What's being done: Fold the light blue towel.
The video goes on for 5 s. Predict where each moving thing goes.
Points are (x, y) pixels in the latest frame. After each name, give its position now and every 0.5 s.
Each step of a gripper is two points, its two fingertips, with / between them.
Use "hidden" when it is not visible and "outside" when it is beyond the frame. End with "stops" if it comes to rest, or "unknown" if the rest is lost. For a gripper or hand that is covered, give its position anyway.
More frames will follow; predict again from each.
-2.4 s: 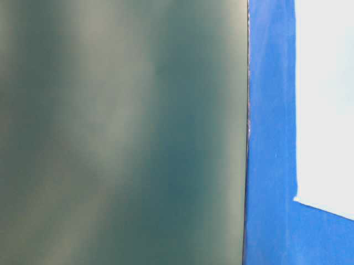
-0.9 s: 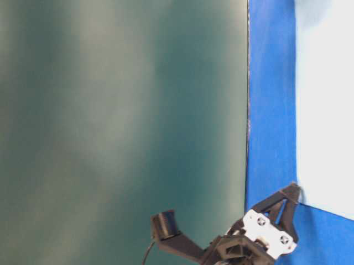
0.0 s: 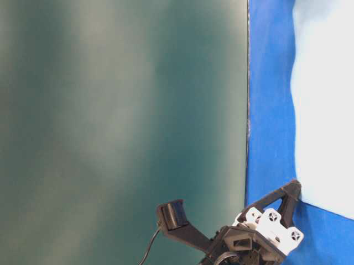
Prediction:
light blue towel: (325, 105) (318, 106) (318, 104) (334, 106) hidden hidden hidden hidden hidden hidden (352, 53)
left gripper: (299, 184)/(296, 180) (287, 193)/(283, 189) (284, 190)/(280, 187) (335, 210)/(333, 206) (353, 221)/(353, 217) (353, 227)/(353, 223) (353, 223)/(343, 215) (351, 207)/(321, 191) (353, 212)/(337, 199) (353, 213)/(350, 205) (353, 212)/(353, 209)

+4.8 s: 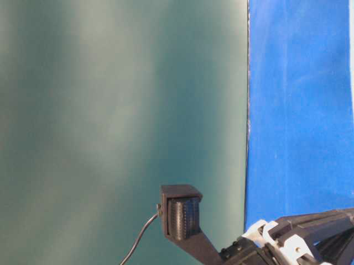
light blue towel: (352, 52) (326, 78) (283, 118) (281, 78) (280, 37) (280, 32) (268, 9) (283, 21) (303, 43) (317, 59) (320, 66)
left gripper: (353, 211)/(353, 208) (303, 214)/(301, 209) (221, 217)/(217, 210) (223, 136)/(217, 129) (225, 54)/(217, 48) (227, 0)/(218, 0) outside outside outside (353, 98)/(353, 89) (353, 134)/(353, 117)
right gripper: outside outside outside outside (181, 22)/(185, 18) (175, 61)/(179, 57) outside outside outside (242, 97)/(246, 92) (245, 94)/(248, 89)

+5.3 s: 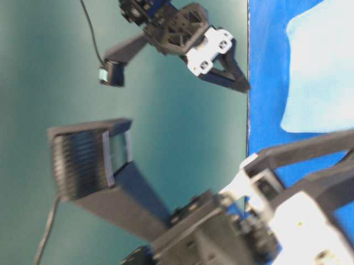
light blue towel: (322, 71) (322, 71) (322, 71) (322, 71) (322, 71) (322, 72) (320, 71) (312, 71) (305, 68) (300, 64) (321, 64)
left gripper: (353, 155)/(353, 132) (283, 172)/(280, 157) (211, 190)/(206, 182) (215, 161)/(209, 157) (268, 130)/(262, 126) (296, 120)/(292, 117) (295, 121)/(292, 118) (276, 123)/(272, 120) (264, 122)/(260, 118) (258, 118)/(253, 114) (314, 122)/(310, 118)
right gripper: (246, 92)/(249, 87) outside outside outside (270, 29)/(274, 24) (293, 43)/(296, 38) (293, 45)/(296, 40) (273, 45)/(276, 40) (258, 32)/(261, 28) (249, 11)/(252, 7) outside

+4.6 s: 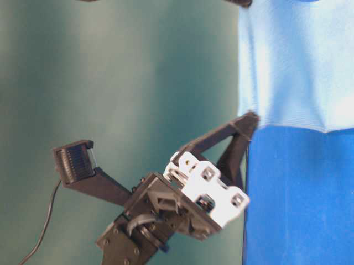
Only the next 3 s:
light blue towel: (299, 63) (326, 64) (337, 64) stops
left gripper: (257, 117)/(252, 113) (327, 123)/(324, 119) (353, 125)/(353, 122) (353, 126)/(342, 120) outside outside outside

